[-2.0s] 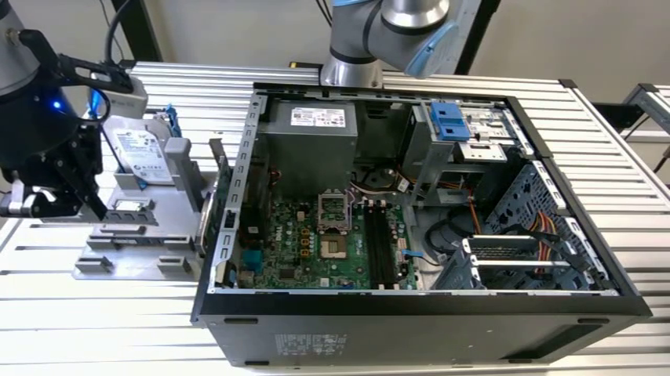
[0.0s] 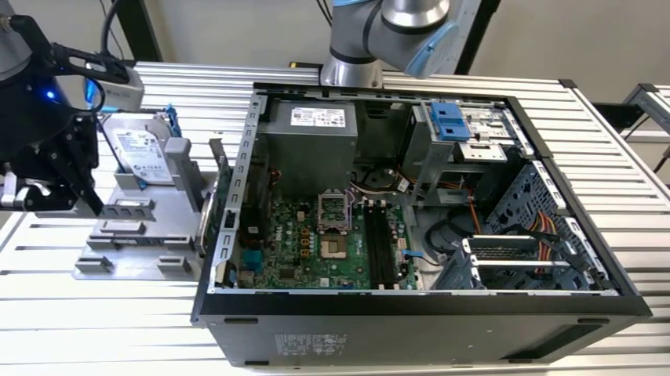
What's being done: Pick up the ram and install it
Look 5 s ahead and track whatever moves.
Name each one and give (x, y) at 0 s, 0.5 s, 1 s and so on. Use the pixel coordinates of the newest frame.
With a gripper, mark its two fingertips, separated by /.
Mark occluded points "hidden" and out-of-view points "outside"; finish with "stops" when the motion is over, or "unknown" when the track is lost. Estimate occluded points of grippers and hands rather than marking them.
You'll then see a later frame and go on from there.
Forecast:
RAM stick: (94, 212) (93, 211) (92, 209) (91, 207) (89, 205) (89, 204) (88, 203) stops
gripper: (91, 210)/(91, 210) (90, 208)/(90, 208) (89, 206)/(89, 206) (87, 204)/(87, 204) (86, 203)/(86, 203) (85, 201)/(85, 201) stops

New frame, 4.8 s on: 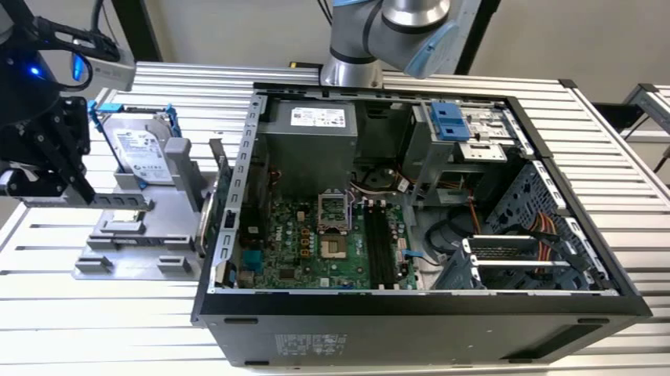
RAM stick: (85, 201) (84, 200) (83, 199) (83, 197) (81, 196) (80, 195) (79, 193) (77, 191) (76, 189) stops
gripper: (83, 198)/(83, 198) (82, 197)/(82, 197) (82, 197)/(82, 197) (81, 196)/(81, 196) (80, 194)/(80, 194) (79, 192)/(79, 192) (77, 190)/(77, 190) (76, 188)/(76, 188) (74, 186)/(74, 186) stops

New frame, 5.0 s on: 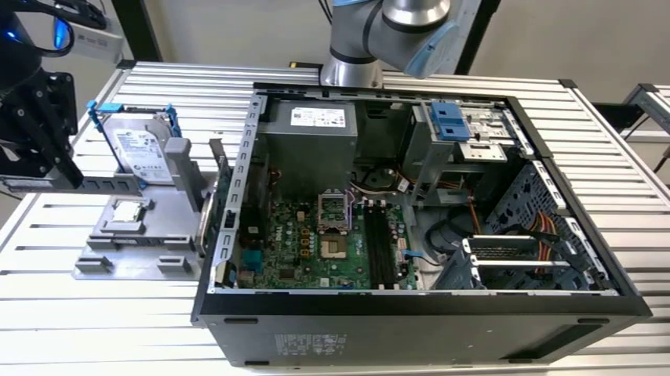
RAM stick: (73, 185) (72, 183) (70, 180) (69, 179) (68, 177) (66, 176) (65, 174) (66, 174) (67, 174) (69, 174) (72, 174)

